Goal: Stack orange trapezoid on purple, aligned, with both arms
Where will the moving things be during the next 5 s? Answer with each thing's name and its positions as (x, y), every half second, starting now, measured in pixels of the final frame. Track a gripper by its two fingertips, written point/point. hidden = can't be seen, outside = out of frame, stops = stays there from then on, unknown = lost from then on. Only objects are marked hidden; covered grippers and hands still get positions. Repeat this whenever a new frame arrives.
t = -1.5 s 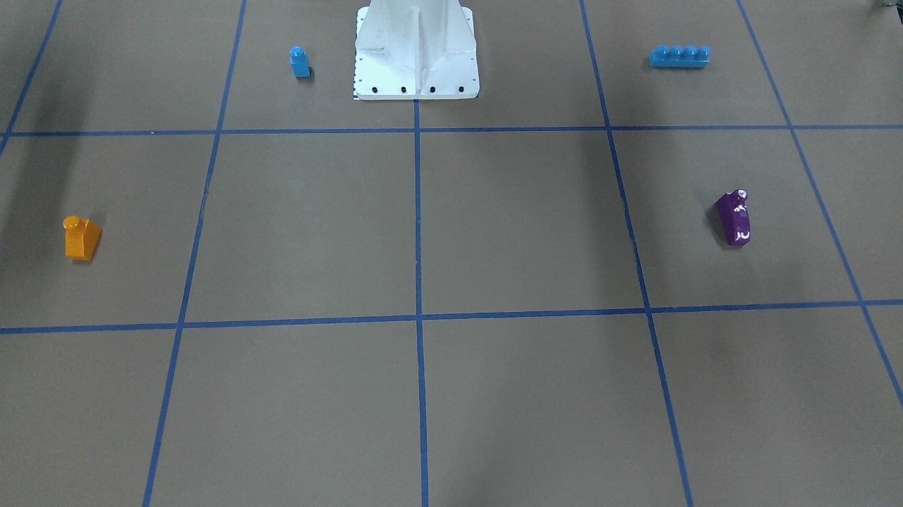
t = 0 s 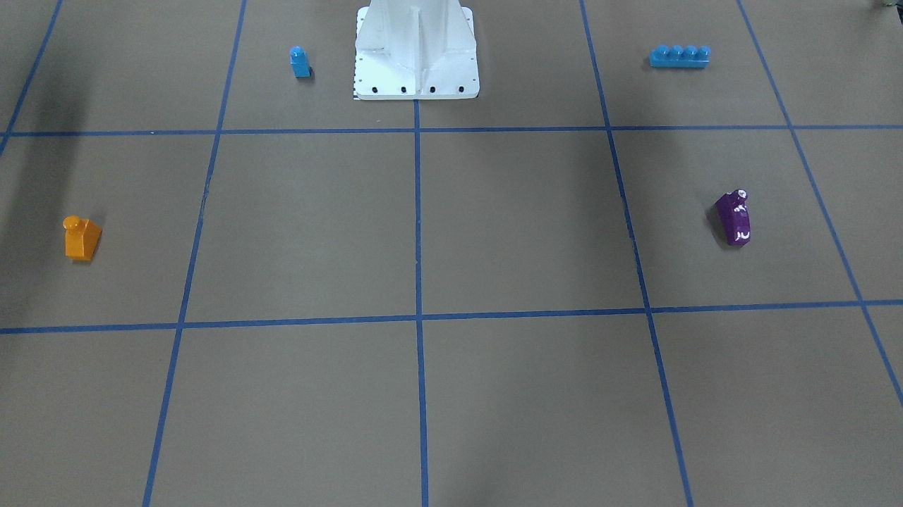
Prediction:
purple trapezoid block: (732, 218) (732, 218) (732, 218) (732, 218) (732, 218) (733, 218) (734, 218) (736, 218) (704, 214) (632, 205) (521, 198)
robot's left gripper: outside outside/(899, 162) (876, 201)/(824, 189) (806, 220)/(759, 211) (778, 221)/(732, 215) (769, 221)/(728, 217) (760, 221)/(728, 218) (752, 221)/(731, 219) (737, 211)/(719, 209) (623, 202)/(605, 201) (487, 194)/(469, 194)

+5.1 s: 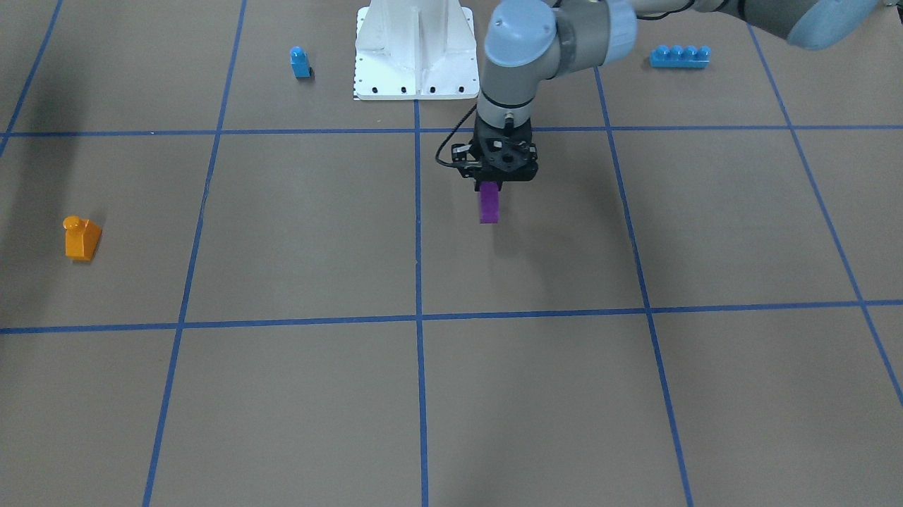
purple trapezoid block: (488, 196) (448, 213) (421, 224) stops
robot's left gripper: (466, 198)/(448, 198) (434, 223)/(416, 223) (428, 221)/(410, 221) (426, 219)/(408, 219) (426, 218)/(407, 218) (436, 217)/(396, 216) (479, 197)/(427, 190) (623, 188)/(569, 172) (777, 196)/(718, 171) (802, 195)/(743, 169) (803, 195)/(743, 168)
robot's right gripper: outside outside outside outside outside outside outside (1, 173)/outside (55, 203)/outside (77, 234)/(25, 236) (97, 239)/(51, 240)

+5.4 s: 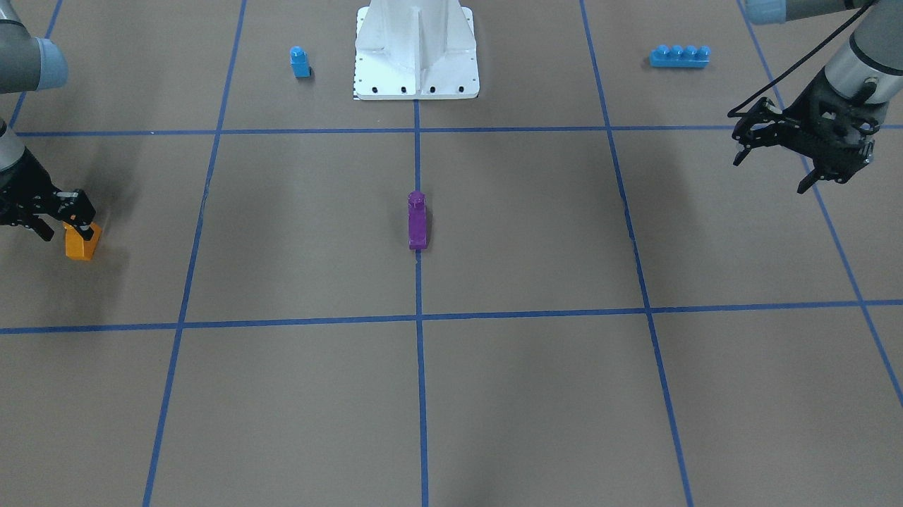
orange trapezoid block: (82, 239) (84, 239) (86, 238) (112, 237) (182, 226) (284, 203) (386, 180) (402, 184) (407, 190) (411, 197) (412, 198)
robot's left gripper: (802, 195)/(742, 169) (801, 195)/(742, 169) (801, 195)/(742, 169) (833, 192)/(770, 171) outside/(849, 175) outside outside stops
robot's right gripper: (90, 238)/(49, 238) (90, 240)/(64, 241) (90, 240)/(70, 241) (115, 237)/(96, 238) (188, 233)/(167, 235) (313, 200)/(292, 203) (402, 179)/(382, 181) (432, 192)/(412, 193) (431, 203)/(412, 204) stops

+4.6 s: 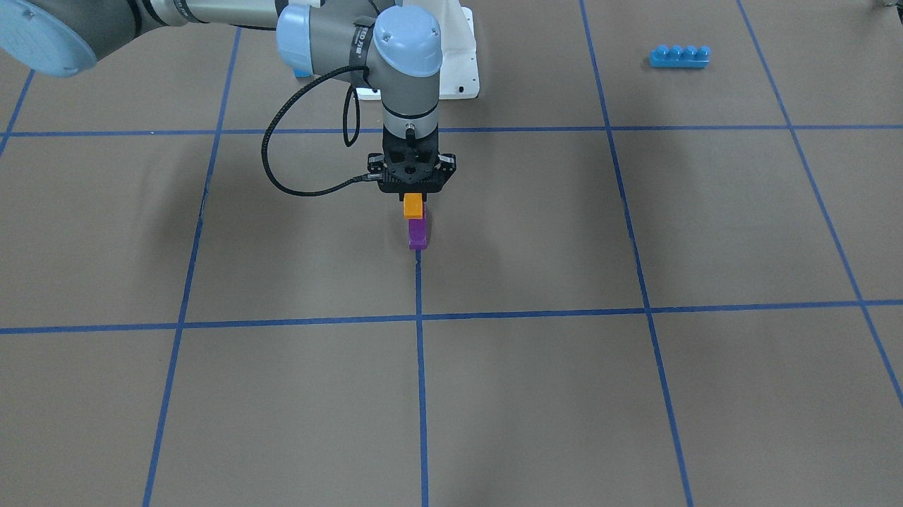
robot's right gripper: (423, 202)/(404, 202) (424, 202)/(406, 202) (423, 202)/(404, 202) (424, 200)/(406, 200) (422, 201)/(404, 201) (426, 201)/(407, 202) (426, 200)/(408, 202) (427, 199)/(409, 201) (426, 200)/(408, 202) (435, 197)/(399, 201) (442, 184)/(391, 191)

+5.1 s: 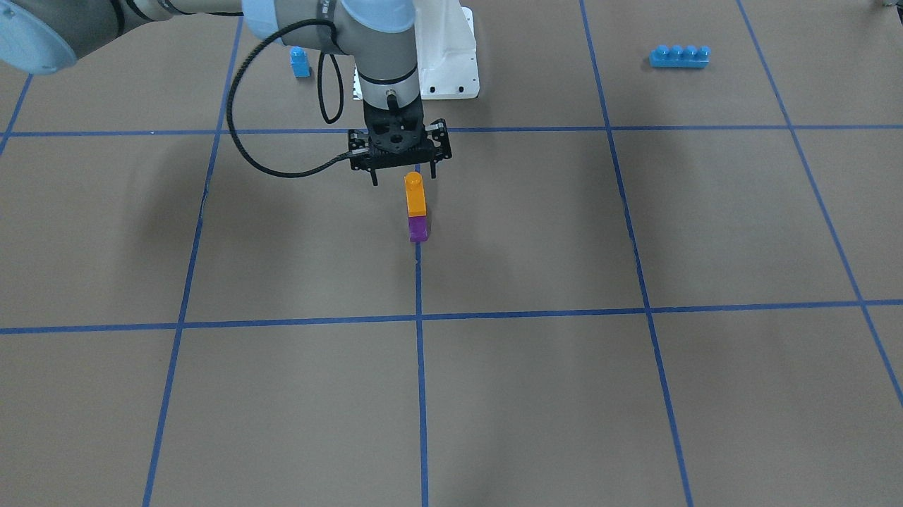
robot's right gripper: (433, 180)/(380, 187) (353, 179)/(291, 189) (196, 216)/(124, 230) (8, 219)/outside outside outside outside stops

